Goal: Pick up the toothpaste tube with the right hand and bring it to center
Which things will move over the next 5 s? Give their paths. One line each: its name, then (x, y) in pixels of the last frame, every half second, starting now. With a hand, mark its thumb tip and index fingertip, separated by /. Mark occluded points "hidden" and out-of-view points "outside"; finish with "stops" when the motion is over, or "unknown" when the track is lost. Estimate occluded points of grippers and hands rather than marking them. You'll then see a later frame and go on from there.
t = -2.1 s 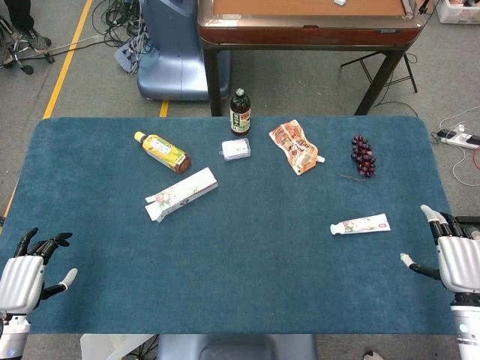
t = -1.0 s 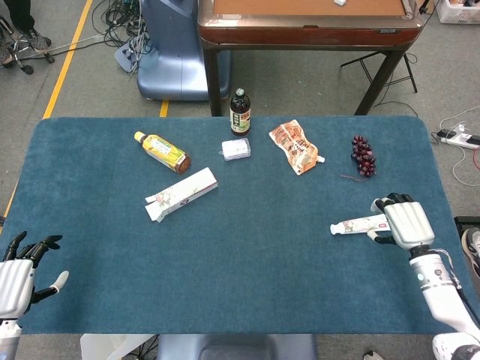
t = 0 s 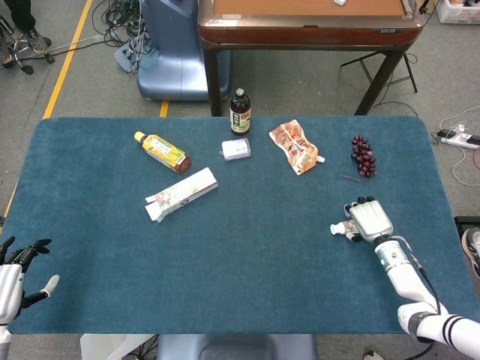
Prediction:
white floral toothpaste tube: (361, 225) (361, 225) (352, 225) (331, 226) (332, 228) (333, 230) (333, 230) (334, 231) (333, 232) (321, 231) (303, 227)
left robot hand: (57, 276)/(51, 241) (59, 276)/(53, 240) (59, 275)/(53, 240) (55, 277)/(49, 242) (56, 277)/(50, 242) (55, 277)/(49, 242) (54, 278)/(47, 243) (54, 278)/(48, 243) (56, 277)/(50, 242) (65, 271)/(63, 236) (94, 261)/(102, 225)
right robot hand: (348, 235)/(347, 212) (349, 236)/(344, 214) (340, 234)/(335, 214) (319, 236)/(311, 212) (326, 238)/(318, 211) (329, 240)/(322, 217) (327, 238)/(320, 217) (327, 236)/(321, 219) (324, 237)/(318, 220) (314, 236)/(307, 220) (297, 234)/(286, 217)

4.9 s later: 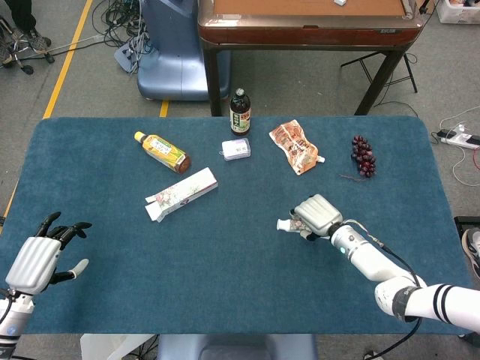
white floral toothpaste tube: (308, 227) (281, 227) (259, 234) (247, 234) (245, 236) (246, 237) (245, 237) (245, 236) (245, 235) (246, 234) (252, 232)
left robot hand: (86, 261)/(91, 225) (125, 260)/(144, 224) (157, 274)/(186, 240) (173, 278)/(205, 245) (181, 280)/(214, 247) (182, 279)/(215, 247) (182, 279)/(214, 247) (178, 279)/(211, 248) (176, 280)/(208, 249) (176, 279)/(207, 249) (171, 275)/(202, 244)
right robot hand: (302, 233)/(292, 216) (277, 235)/(261, 220) (253, 245)/(235, 231) (241, 245)/(222, 234) (239, 246)/(220, 236) (239, 248)/(221, 238) (238, 249)/(219, 238) (237, 247)/(219, 236) (239, 245)/(221, 234) (240, 244)/(222, 231) (246, 241)/(229, 227)

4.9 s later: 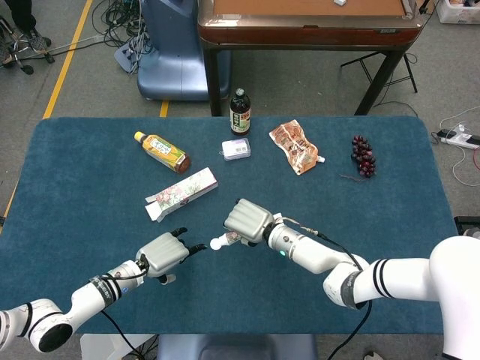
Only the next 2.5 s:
white floral toothpaste tube: (250, 232) (262, 234) (256, 232) stops
left robot hand: (175, 277)/(206, 247) (156, 267)/(184, 232) (144, 266)/(169, 229) (117, 253)/(129, 212) (71, 250)/(67, 207) (60, 264)/(49, 221)
right robot hand: (244, 241)/(226, 227) (257, 241)/(241, 227) (259, 238)/(241, 219) (296, 223)/(283, 189) (370, 225)/(369, 198) (402, 246)/(407, 229)

